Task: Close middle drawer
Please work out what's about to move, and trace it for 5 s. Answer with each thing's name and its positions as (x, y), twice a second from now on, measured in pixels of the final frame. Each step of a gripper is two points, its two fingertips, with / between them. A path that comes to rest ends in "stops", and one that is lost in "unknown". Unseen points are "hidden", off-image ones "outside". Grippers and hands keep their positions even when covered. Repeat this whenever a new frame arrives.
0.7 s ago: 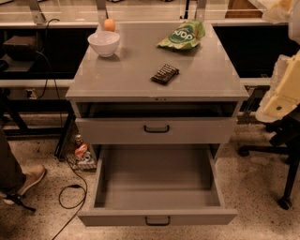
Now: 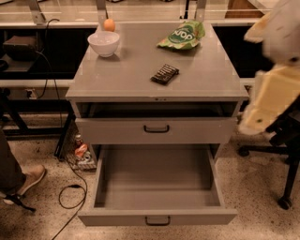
robot gripper with yellow fingers: (247, 131)/(247, 37) (206, 185)/(206, 123) (193, 205)/(192, 159) (191, 212)/(192, 177) (187, 224)/(189, 206) (187, 226)/(188, 212) (187, 229)/(187, 219) (187, 230)/(185, 223) (187, 231)/(185, 223) (186, 232)/(185, 224) (183, 228)/(182, 219)

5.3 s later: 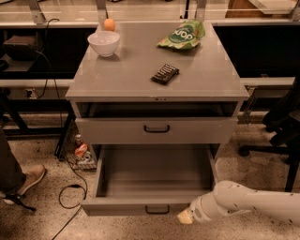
gray drawer with black handle: (157, 177) (157, 174) (157, 172) (156, 166) (156, 162) (156, 160) (156, 157) (156, 154) (156, 150) (156, 147) (156, 146)
robot gripper with yellow fingers: (181, 222)/(180, 214) (179, 216)/(177, 209) (177, 212)/(174, 205) (171, 202)/(169, 195) (169, 198)/(167, 192) (174, 194)/(172, 188) (175, 190)/(174, 184) (176, 185)/(174, 179) (176, 180)/(174, 174) (175, 177)/(174, 171) (177, 175)/(176, 169)

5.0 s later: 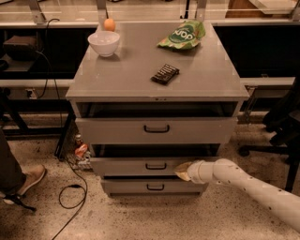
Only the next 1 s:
robot gripper with yellow fingers: (177, 175)/(176, 169) (184, 179)/(183, 173) (196, 190)/(195, 184)

